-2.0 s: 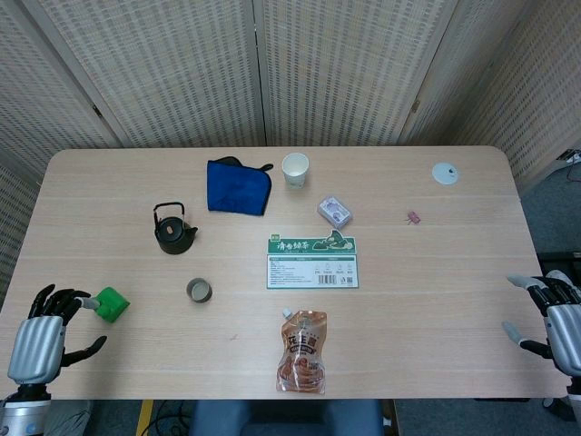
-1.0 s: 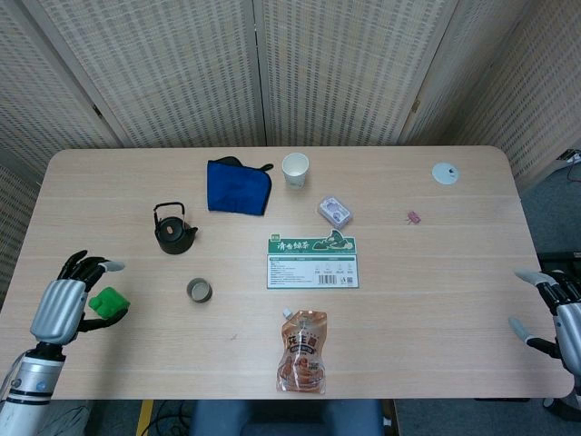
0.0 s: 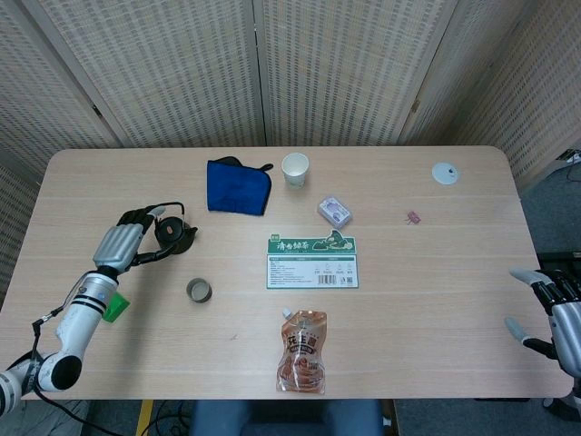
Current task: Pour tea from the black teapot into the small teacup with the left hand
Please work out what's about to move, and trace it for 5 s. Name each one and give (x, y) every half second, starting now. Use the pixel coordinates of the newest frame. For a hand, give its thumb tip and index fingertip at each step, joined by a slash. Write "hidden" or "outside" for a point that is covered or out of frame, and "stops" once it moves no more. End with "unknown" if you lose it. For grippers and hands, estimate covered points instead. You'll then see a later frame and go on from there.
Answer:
black teapot: (174, 232) (174, 232) (174, 232) (174, 232) (175, 234) (174, 238) (175, 242) (174, 243) stops
left robot hand: (179, 243)/(164, 209) (186, 230)/(171, 199) (191, 220)/(172, 195) (193, 216)/(172, 196) (198, 217)/(177, 201) (198, 217)/(177, 205) (199, 226)/(177, 211) (187, 240)/(169, 223) (170, 265)/(166, 231) (164, 276)/(170, 241) (163, 267)/(175, 223)

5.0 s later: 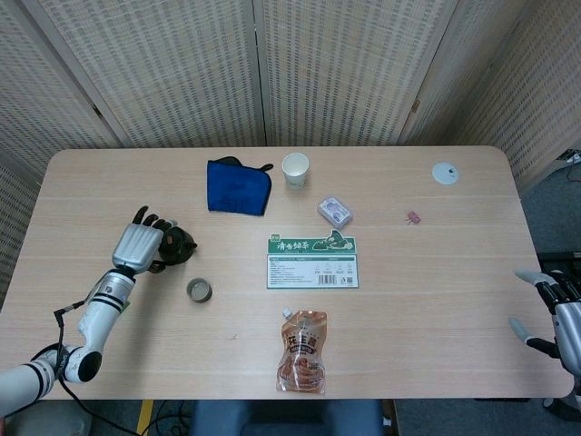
black teapot: (173, 246) (174, 236) (175, 234) (175, 233) (175, 233) (175, 234) (174, 236) (174, 239) (174, 241) (173, 245) (168, 250)
left robot hand: (163, 267)/(175, 223) (162, 255)/(170, 212) (167, 266)/(175, 227) (166, 273)/(174, 239) (163, 276)/(172, 244) (161, 275)/(170, 244) (164, 279)/(170, 248) (166, 282)/(169, 251) (166, 286)/(168, 253) (168, 289)/(166, 258) (183, 275)/(163, 253)

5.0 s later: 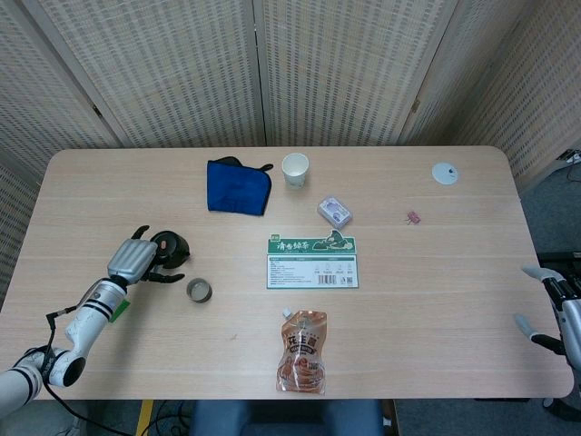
black teapot: (168, 250) (164, 256) (155, 252) (139, 251) (134, 251) (136, 258) (143, 267) (144, 270) (144, 270) (144, 270) (159, 272)
left robot hand: (183, 275)/(163, 253) (174, 259)/(158, 256) (171, 251)/(148, 249) (158, 238)/(130, 242) (144, 232)/(124, 243) (143, 237)/(126, 251) (151, 247)/(134, 261) (154, 252)/(136, 265) (154, 256)/(138, 267) (157, 261)/(140, 268) (175, 268)/(157, 271)
right robot hand: (517, 315)/(522, 268) (518, 313)/(525, 266) (514, 312)/(520, 264) (510, 311)/(516, 265) (509, 312)/(515, 266) (507, 313)/(513, 267) (508, 314)/(515, 269) (508, 314)/(514, 267) (507, 311)/(513, 264) (509, 306)/(514, 259) (513, 304)/(519, 257)

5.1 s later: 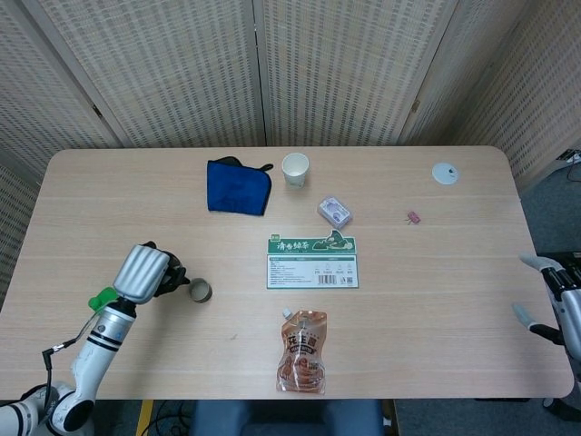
black teapot: (163, 272) (172, 273) (171, 270) (165, 267) (162, 264) (161, 263) (162, 264) (164, 266) (172, 268) (175, 269) (168, 264)
left robot hand: (180, 269)/(162, 272) (193, 272)/(175, 275) (197, 276)/(179, 278) (192, 276)/(175, 279) (191, 275)/(173, 278) (191, 276)/(173, 278) (192, 276)/(173, 279) (192, 276)/(173, 278) (189, 269)/(170, 272) (182, 255)/(164, 266) (179, 247)/(157, 257)

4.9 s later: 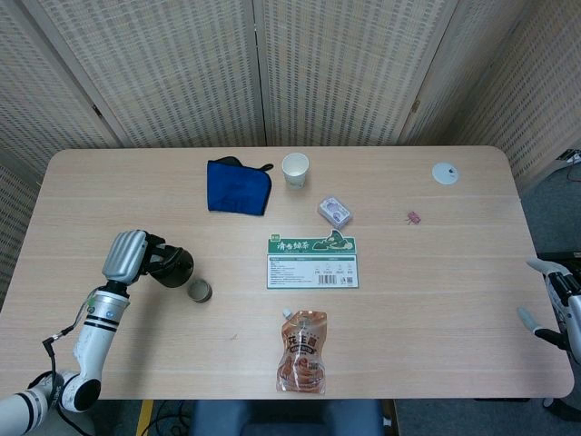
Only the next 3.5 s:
left robot hand: (181, 249)/(158, 259) (174, 242)/(151, 252) (178, 247)/(153, 254) (182, 253)/(156, 256) (183, 258)/(158, 260) (179, 259)/(158, 254) (171, 263)/(163, 237) (137, 296)/(123, 261)
right robot hand: (518, 308)/(527, 261) (520, 309)/(528, 261) (521, 309)/(529, 262) (521, 310)/(530, 262) (521, 310)/(530, 262) (522, 311)/(531, 263) (520, 312)/(528, 263) (497, 314)/(499, 268)

